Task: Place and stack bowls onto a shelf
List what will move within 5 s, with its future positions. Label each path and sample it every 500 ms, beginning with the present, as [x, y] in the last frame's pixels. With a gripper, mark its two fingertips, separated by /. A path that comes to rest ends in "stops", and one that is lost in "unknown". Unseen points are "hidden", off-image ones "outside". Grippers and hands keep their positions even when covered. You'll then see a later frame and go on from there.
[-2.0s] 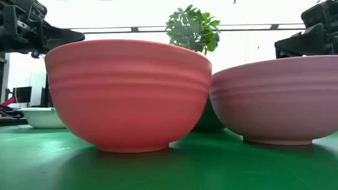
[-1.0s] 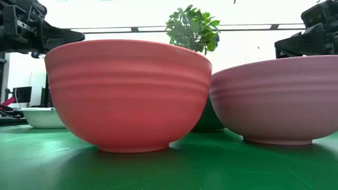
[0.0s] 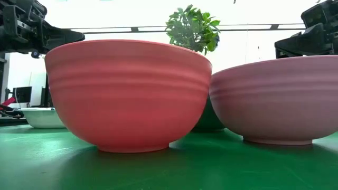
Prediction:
robot's left gripper: [83, 38]/[81, 37] [83, 38]/[81, 37] [79, 12]/[77, 10] outside [89, 4]/[89, 2] outside outside outside outside outside [94, 0]/outside
robot's right gripper: [277, 54]/[277, 54] [274, 54]/[274, 54] [269, 54]/[269, 54] [265, 30]/[265, 30] [251, 30]/[251, 30] [230, 24]/[230, 24] [209, 33]/[209, 33] [224, 48]/[224, 48] [206, 53]/[206, 53] [190, 71]/[190, 71] [191, 73]/[191, 73]

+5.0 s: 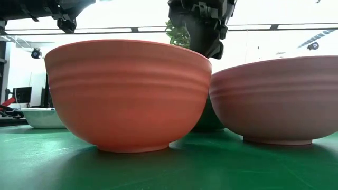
dark green bowl: [206, 113] [206, 113] [202, 99] [195, 76] [188, 53] [153, 23] [130, 24] [128, 50] hidden hidden hidden
robot's left gripper: [94, 0]/outside [94, 0]/outside [95, 0]/outside [95, 1]/outside [96, 3]/[95, 1] outside outside outside stops
robot's right gripper: [191, 73]/[191, 73] [190, 70]/[193, 76] [195, 102]/[197, 105] [196, 100]/[196, 101] [180, 40]/[180, 40] outside [123, 6]/[123, 6] [138, 44]/[138, 44] [139, 58]/[139, 58] stops

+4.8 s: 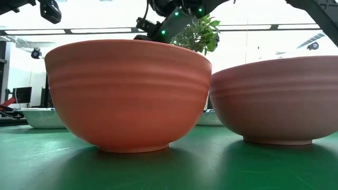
pale green bowl: [48, 118] [48, 118] [48, 118] [48, 118] [48, 118] [48, 118] [48, 118] [48, 118] [48, 118] [46, 117] [42, 106]
robot's left gripper: outside outside outside outside outside [96, 18]/[96, 16] [105, 35]/[105, 33] [59, 79]/[58, 77] [59, 101]/[53, 101] [56, 117]/[52, 118] [52, 105]/[52, 105]
robot's right gripper: [139, 60]/[139, 60] [138, 60]/[141, 59] [137, 49]/[140, 49] [145, 42]/[146, 42] [166, 39]/[166, 39] [198, 25]/[198, 25] [210, 41]/[209, 41] [210, 41]/[210, 42] [214, 48]/[213, 48] [214, 50]/[214, 50] [216, 52]/[215, 52]

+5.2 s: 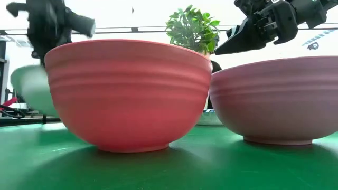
pale green bowl: [43, 91] [87, 30] [82, 58] hidden hidden hidden hidden hidden hidden hidden hidden
robot's left gripper: [53, 75]/[53, 75] [82, 21]/[82, 21] [83, 52]/[83, 52] [89, 64]/[89, 64] [93, 63]/[93, 64] [114, 34]/[116, 29] [111, 33]/[106, 25] [114, 56]/[106, 47] [104, 93]/[90, 90] [98, 99]/[97, 99] [98, 47]/[98, 47]
robot's right gripper: [217, 51]/[216, 51] [217, 51]/[216, 51] [218, 51]/[217, 51] [218, 51]/[217, 51] [217, 51]/[217, 51] [213, 53]/[213, 54] [213, 47]/[213, 47] [215, 49]/[215, 50] [218, 53]/[218, 53] [219, 54]/[219, 54] [222, 59]/[221, 60]

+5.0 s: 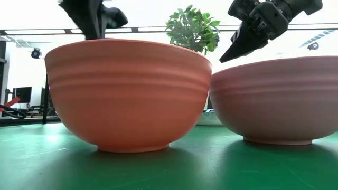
blue bowl: hidden [135, 18] [136, 37] [138, 44] hidden hidden hidden hidden hidden hidden hidden
robot's left gripper: [98, 47]/[98, 47] [121, 6]/[121, 6] [129, 29]/[129, 29] [133, 37]/[133, 37] [138, 45]/[138, 45] [138, 49]/[137, 49] [139, 37]/[138, 36] [146, 25]/[146, 25] [148, 40]/[148, 40] [149, 45]/[149, 45] [148, 42]/[148, 42]

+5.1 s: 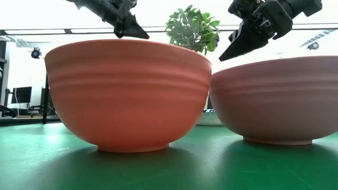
white bowl: [212, 117] [212, 117] [212, 117] [212, 117] [212, 117] [212, 117] [212, 117] [212, 117] [214, 115] [226, 83] [189, 31]
robot's left gripper: [148, 36]/[148, 36] [143, 5]/[143, 5] [142, 3]/[142, 3] [177, 30]/[177, 30] [192, 54]/[194, 55] [208, 73]/[210, 75] [209, 97]/[210, 100] [209, 113]/[211, 117] [211, 114]/[211, 115] [212, 82]/[212, 82] [170, 2]/[170, 2]
robot's right gripper: [222, 57]/[221, 58] [222, 58]/[221, 58] [222, 57]/[222, 57] [226, 61]/[225, 62] [239, 57]/[238, 57] [245, 52]/[244, 53] [251, 41]/[250, 42] stops

